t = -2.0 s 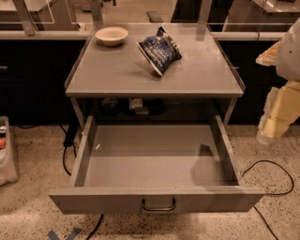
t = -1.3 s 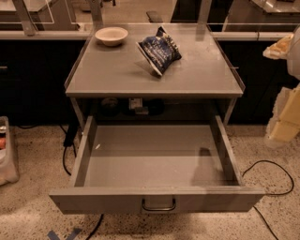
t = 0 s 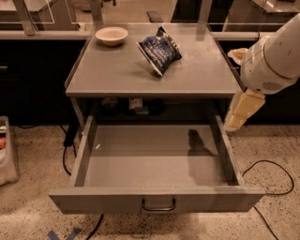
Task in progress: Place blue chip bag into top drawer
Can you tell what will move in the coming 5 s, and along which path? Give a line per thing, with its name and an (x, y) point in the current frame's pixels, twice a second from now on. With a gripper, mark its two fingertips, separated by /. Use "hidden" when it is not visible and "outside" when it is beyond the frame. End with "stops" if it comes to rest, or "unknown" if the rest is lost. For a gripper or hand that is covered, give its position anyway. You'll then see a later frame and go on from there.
robot gripper with yellow fingers: (229, 54)/(229, 129) (215, 40)/(218, 109) (206, 36)/(211, 101) (201, 38)/(207, 100) (196, 39)/(202, 99) (185, 42)/(192, 97) (173, 38)/(186, 89) (171, 27)/(186, 76) (164, 24)/(180, 74) (157, 26)/(173, 76) (151, 29)/(168, 78)

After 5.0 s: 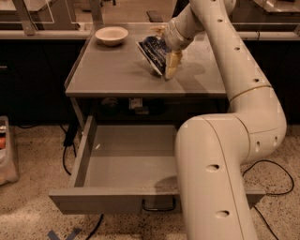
blue chip bag: (159, 51) (159, 51) (159, 51) (157, 51) (157, 51) (156, 49) (155, 43) (156, 33) (158, 34) (160, 40) (162, 47)
robot gripper with yellow fingers: (151, 29)/(168, 78) (150, 36)/(164, 73) (153, 44)/(159, 65) (153, 46)/(157, 60) (152, 47)/(156, 60) (151, 44)/(155, 57) (149, 37)/(153, 50) (150, 24)/(155, 38) (151, 24)/(156, 39) (153, 30)/(158, 45) (154, 36)/(159, 52)

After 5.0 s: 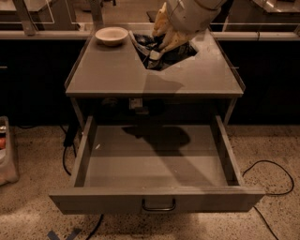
blue chip bag: (162, 47) (163, 58) (163, 72) (163, 85) (163, 93) (162, 100) (164, 106) (169, 107) (175, 106) (177, 109) (171, 118)
robot gripper with yellow fingers: (154, 36)/(159, 52) (155, 46)/(160, 62) (156, 61)/(160, 77) (155, 75)/(160, 91) (152, 82)/(157, 98) (150, 90)/(155, 106) (151, 97)/(157, 113) (156, 100)/(162, 115) (164, 100)/(169, 115) (167, 104)/(171, 118) (161, 114)/(165, 127)

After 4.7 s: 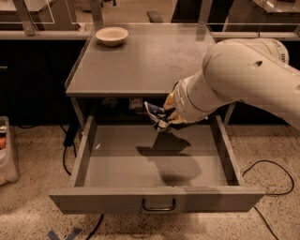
blue chip bag: (175, 113) (169, 121) (169, 132) (170, 142) (168, 149) (166, 155) (165, 157) (166, 157) (167, 158) (170, 161) (171, 162)
robot gripper with yellow fingers: (165, 108)/(169, 121) (159, 117)/(163, 130) (159, 129)/(164, 142) (161, 140)/(166, 153) (158, 146)/(163, 159) (156, 153)/(161, 165) (156, 155)/(160, 167) (156, 154)/(161, 167) (154, 149)/(164, 174) (154, 138)/(172, 184) (158, 129)/(180, 184)

